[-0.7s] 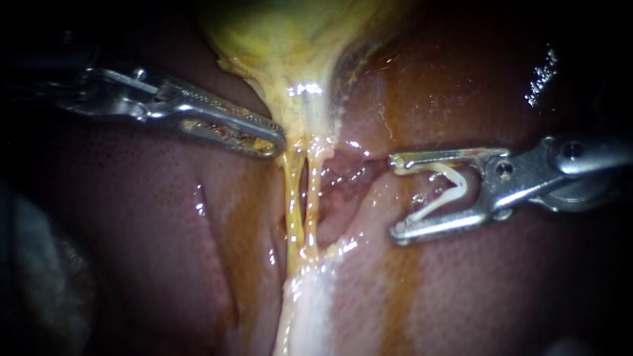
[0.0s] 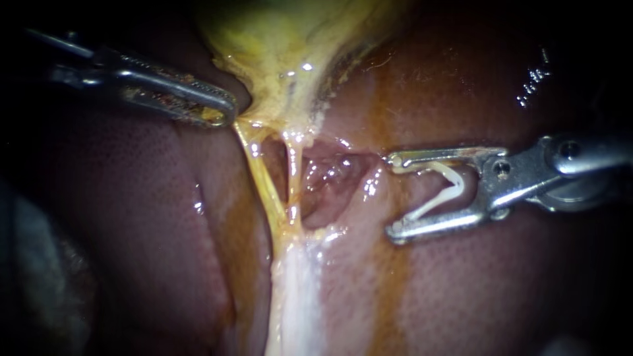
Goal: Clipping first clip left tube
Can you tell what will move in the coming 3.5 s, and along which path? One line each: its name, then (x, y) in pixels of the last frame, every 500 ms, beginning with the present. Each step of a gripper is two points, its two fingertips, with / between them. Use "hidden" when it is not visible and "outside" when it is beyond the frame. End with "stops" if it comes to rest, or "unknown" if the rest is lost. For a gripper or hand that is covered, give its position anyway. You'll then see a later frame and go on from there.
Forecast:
white surgical clip: (437, 189) (379, 200) (320, 212) (297, 226) (277, 239) (273, 242) (269, 245) (266, 247)
left gripper: (237, 106)/(230, 121) (242, 110)/(235, 124) (246, 114)/(239, 128) (248, 116)/(241, 129) stops
right gripper: (389, 160)/(388, 233) (335, 174)/(328, 244) (282, 188)/(269, 254) (259, 205)/(251, 269) (240, 220)/(236, 280) (234, 230)/(230, 275) (228, 240)/(224, 269) (223, 247)/(220, 265)

